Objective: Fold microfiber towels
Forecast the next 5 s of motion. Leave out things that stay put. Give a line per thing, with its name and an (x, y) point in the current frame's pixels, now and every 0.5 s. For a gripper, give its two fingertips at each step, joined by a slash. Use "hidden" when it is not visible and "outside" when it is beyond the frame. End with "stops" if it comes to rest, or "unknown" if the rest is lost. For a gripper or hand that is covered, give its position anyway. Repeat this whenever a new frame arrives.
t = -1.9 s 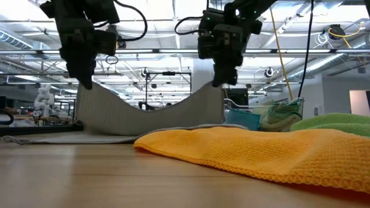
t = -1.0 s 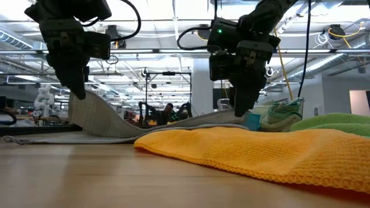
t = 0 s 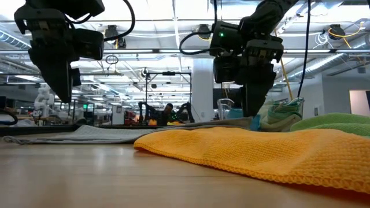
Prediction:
gray microfiber towel: (134, 132) (134, 132) (134, 132) (134, 132) (135, 132) (130, 132) (128, 132) stops
robot's left gripper: (68, 103)/(66, 98) (32, 112)/(39, 106) (25, 135)/(45, 130) (23, 146)/(53, 136) (37, 148)/(50, 143) (49, 147)/(50, 147) (48, 127)/(48, 127) (45, 125)/(45, 125) (39, 129)/(41, 128) (37, 112)/(50, 104) (21, 101)/(34, 94)
robot's right gripper: (250, 113)/(248, 122) (259, 102)/(258, 111) (253, 89)/(254, 98) (244, 93)/(244, 100) (240, 95)/(239, 101) (228, 89)/(228, 95) (177, 51)/(178, 60) (122, 74)/(124, 83) (108, 102)/(114, 109) (110, 112)/(116, 118) (122, 133)/(128, 138)

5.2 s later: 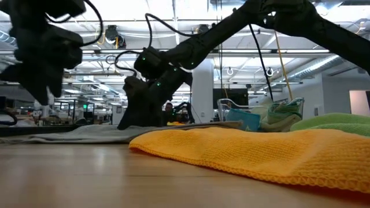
gray microfiber towel: (126, 133) (128, 134) (128, 134) (126, 131) (121, 128) (119, 126) stops
robot's left gripper: (43, 105)/(56, 98) (89, 114)/(97, 106) (80, 138)/(82, 135) (97, 118)/(97, 118) (101, 99)/(101, 99) (97, 98)/(97, 98) (94, 99)/(94, 98) outside/(3, 107) outside/(18, 118) (28, 141)/(52, 129) (44, 148)/(61, 138)
robot's right gripper: (120, 128)/(125, 134) (121, 133)/(122, 134) (123, 128)/(126, 133) (124, 91)/(128, 100) (106, 88)/(107, 99) (100, 83)/(98, 91) (99, 97)/(99, 98) (96, 97)/(96, 97) (97, 97)/(97, 97) (98, 96)/(98, 96) (103, 94)/(103, 94)

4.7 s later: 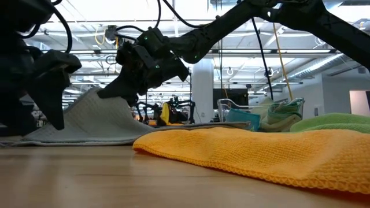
gray microfiber towel: (118, 124) (118, 123) (120, 118) (130, 80) (114, 41) (98, 59) (138, 95) (143, 105) (147, 113) (146, 117) (146, 122)
orange microfiber towel: (271, 155) (271, 155) (271, 155) (259, 156) (230, 158) (215, 160) stops
robot's left gripper: (34, 151)/(57, 140) (47, 147)/(58, 140) (56, 137)/(56, 137) (88, 40)/(88, 40) outside (88, 28)/(88, 28) (112, 65)/(112, 65) (121, 82)/(121, 82) (120, 94)/(120, 94) (111, 108)/(111, 108) (116, 115)/(116, 115)
robot's right gripper: (99, 93)/(99, 93) (106, 91)/(106, 91) (108, 87)/(108, 87) (124, 25)/(124, 25) outside (145, 6)/(145, 6) (160, 55)/(160, 55) (168, 82)/(168, 82) (171, 92)/(171, 92) (171, 100)/(171, 100) (176, 112)/(176, 112)

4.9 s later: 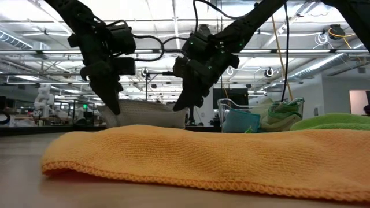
gray microfiber towel: (146, 121) (147, 124) (148, 127) (149, 131) (149, 130) (148, 129) (145, 123) (145, 119) stops
robot's left gripper: (117, 114)/(117, 113) (116, 116)/(115, 115) (125, 97)/(126, 93) (137, 108)/(140, 105) (125, 133)/(127, 133) (127, 129)/(127, 129) (133, 112)/(133, 112) (137, 106)/(136, 106) (138, 100)/(137, 100) (137, 99)/(137, 99) (130, 100)/(129, 101)
robot's right gripper: (176, 112)/(176, 112) (176, 110)/(177, 113) (180, 93)/(183, 101) (195, 92)/(199, 98) (206, 82)/(208, 88) (185, 89)/(188, 96) (181, 104)/(183, 109) (180, 105)/(180, 109) (182, 112)/(179, 114) (186, 108)/(185, 108) (184, 98)/(184, 98)

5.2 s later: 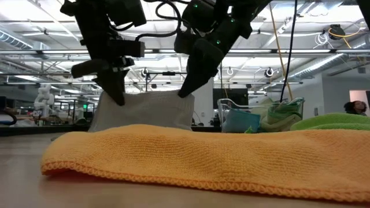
gray microfiber towel: (142, 117) (143, 114) (142, 113) (140, 114) (142, 118) (137, 124) (133, 128) (133, 128) (133, 128) (147, 128) (159, 112)
orange microfiber towel: (215, 160) (215, 160) (215, 160) (215, 160) (215, 160) (215, 160) (215, 160) (215, 160) (215, 160) (219, 163) (222, 165)
robot's left gripper: (123, 104)/(123, 104) (126, 96)/(126, 96) (116, 96)/(115, 97) (120, 95)/(120, 96) (122, 100)/(121, 101) (109, 119)/(107, 119) (101, 101)/(94, 91) (95, 115)/(101, 104) (93, 138)/(108, 123) (105, 138)/(105, 136) (136, 102)/(136, 101)
robot's right gripper: (181, 96)/(181, 96) (188, 102)/(188, 102) (180, 94)/(180, 94) (189, 98)/(189, 98) (184, 99)/(185, 99) (186, 118)/(186, 119) (187, 105)/(190, 112) (204, 84)/(206, 92) (203, 76)/(206, 86) (203, 77)/(207, 87) (202, 58)/(208, 70)

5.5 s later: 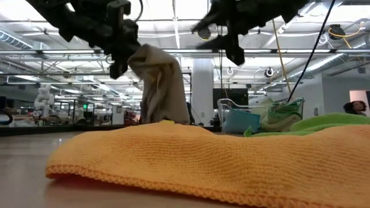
gray microfiber towel: (163, 87) (167, 28) (185, 21) (212, 24) (217, 31) (219, 34) (208, 42) (211, 20) (217, 13) (215, 12) (213, 12)
robot's left gripper: (152, 62)/(152, 61) (156, 5)/(156, 4) outside (204, 4)/(204, 3) (211, 12)/(211, 11) (212, 18)/(213, 17) (204, 21)/(205, 20) (204, 2)/(204, 1) outside outside outside
robot's right gripper: (192, 33)/(197, 48) (199, 8)/(203, 30) outside/(219, 16) (229, 7)/(233, 28) (232, 13)/(233, 32) (225, 16)/(220, 34) (228, 23)/(229, 43) (235, 14)/(239, 32) (227, 9)/(230, 23) (210, 13)/(216, 28) (203, 16)/(205, 25)

